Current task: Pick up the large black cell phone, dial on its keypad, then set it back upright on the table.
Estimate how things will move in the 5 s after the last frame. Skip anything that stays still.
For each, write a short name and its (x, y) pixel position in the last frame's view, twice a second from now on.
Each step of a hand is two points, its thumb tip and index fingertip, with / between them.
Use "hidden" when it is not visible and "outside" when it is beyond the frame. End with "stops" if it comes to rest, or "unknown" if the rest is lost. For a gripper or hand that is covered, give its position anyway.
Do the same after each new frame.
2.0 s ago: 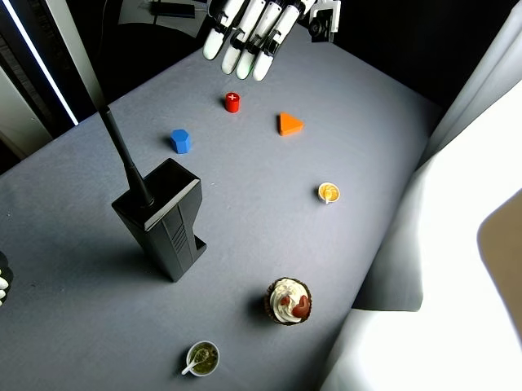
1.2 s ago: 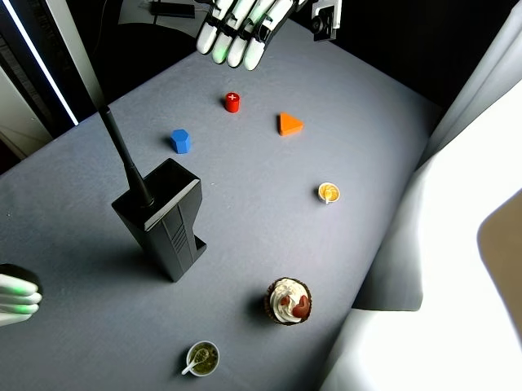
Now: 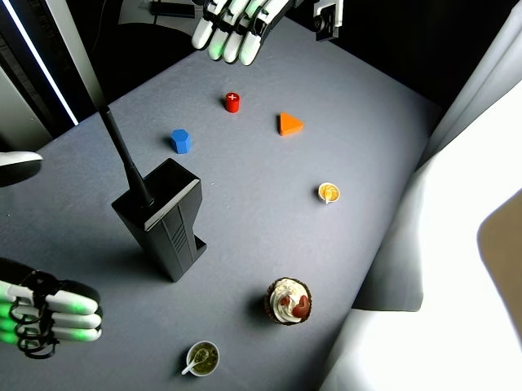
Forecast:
large black cell phone: (162, 215) (162, 215) (162, 215) (162, 215) (165, 217) (168, 218) (170, 216) (173, 206) (183, 186) (203, 154) (221, 125)
left robot hand: (42, 160)/(98, 300) (81, 181)/(133, 300) (105, 188)/(158, 306) (123, 191)/(179, 312) (136, 192)/(195, 291) (148, 192)/(211, 269) (151, 189)/(208, 242) (151, 178)/(201, 215) (157, 160)/(213, 194) (173, 131)/(236, 164) (190, 105)/(257, 131)
right robot hand: (205, 3)/(197, 46) (204, 4)/(197, 49) (201, 11)/(193, 55) (201, 11)/(193, 55) (200, 12)/(192, 56) (200, 13)/(191, 57) (200, 13)/(190, 56) (201, 14)/(195, 59) (208, 20)/(210, 73) (234, 38)/(231, 92) (251, 48)/(249, 98)

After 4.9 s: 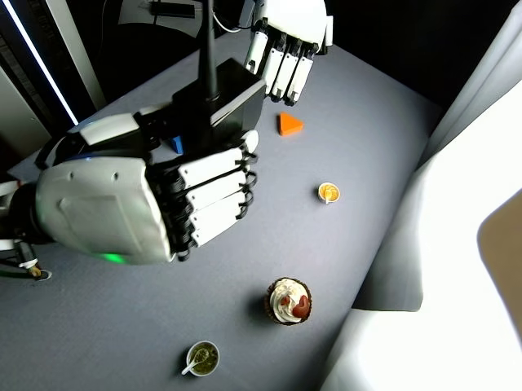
large black cell phone: (219, 127) (231, 119) (232, 117) (234, 119) (236, 123) (238, 118) (240, 120) (239, 121) (229, 139) (210, 166) (193, 184)
left robot hand: (188, 106)/(254, 133) (200, 99)/(266, 124) (201, 99)/(268, 122) (204, 100)/(270, 123) (205, 103)/(270, 126) (207, 99)/(274, 121) (208, 100)/(275, 123) (207, 102)/(274, 126) (197, 119)/(262, 147) (179, 143)/(243, 175) (159, 159)/(224, 190)
right robot hand: (247, 45)/(245, 94) (268, 59)/(268, 115) (238, 65)/(238, 119) (251, 73)/(255, 130) (241, 78)/(242, 133) (263, 67)/(265, 125) (257, 73)/(259, 132) (247, 76)/(247, 133) (231, 57)/(234, 99) (225, 37)/(236, 66) (235, 31)/(252, 66)

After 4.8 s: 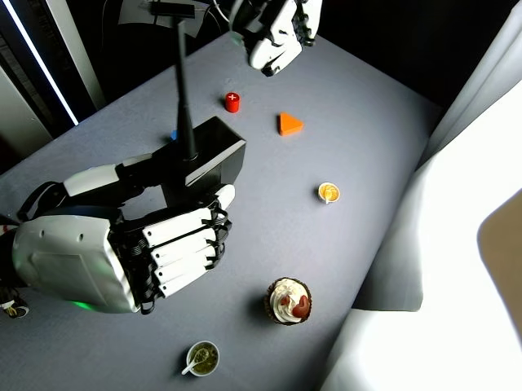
large black cell phone: (198, 180) (184, 190) (170, 201) (158, 212) (150, 219) (148, 223) (151, 223) (153, 222) stops
left robot hand: (167, 155)/(231, 187) (148, 165)/(214, 195) (128, 176)/(197, 204) (115, 187)/(183, 214) (109, 194)/(174, 222) (107, 198)/(172, 228) (111, 203)/(182, 238) (115, 202)/(189, 253) (110, 192)/(184, 274) (49, 171)/(119, 270) (0, 146)/(68, 249)
right robot hand: (236, 37)/(254, 65) (234, 22)/(249, 67) (231, 7)/(243, 69) (231, 4)/(242, 72) (234, 7)/(247, 78) (234, 7)/(247, 78) (235, 7)/(248, 79) (237, 7)/(249, 79) (238, 7)/(252, 79) (241, 7)/(256, 79) (244, 7)/(260, 75)

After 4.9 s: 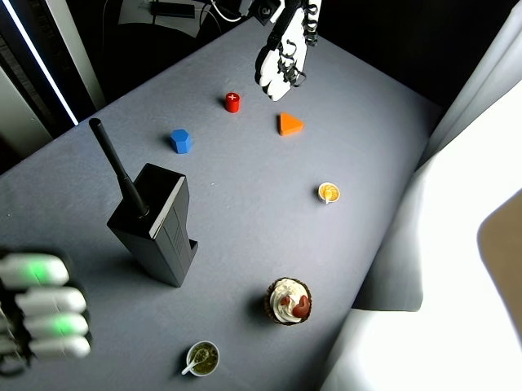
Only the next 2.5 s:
left robot hand: (0, 155)/(67, 267) (0, 108)/(71, 178) (0, 62)/(76, 88) (4, 30)/(79, 36) (19, 3)/(53, 2) (12, 0)/(37, 0)
right robot hand: (243, 8)/(259, 80) (247, 4)/(260, 56) (250, 1)/(262, 32) (255, 2)/(265, 28) (259, 13)/(263, 36) (272, 26)/(280, 22)

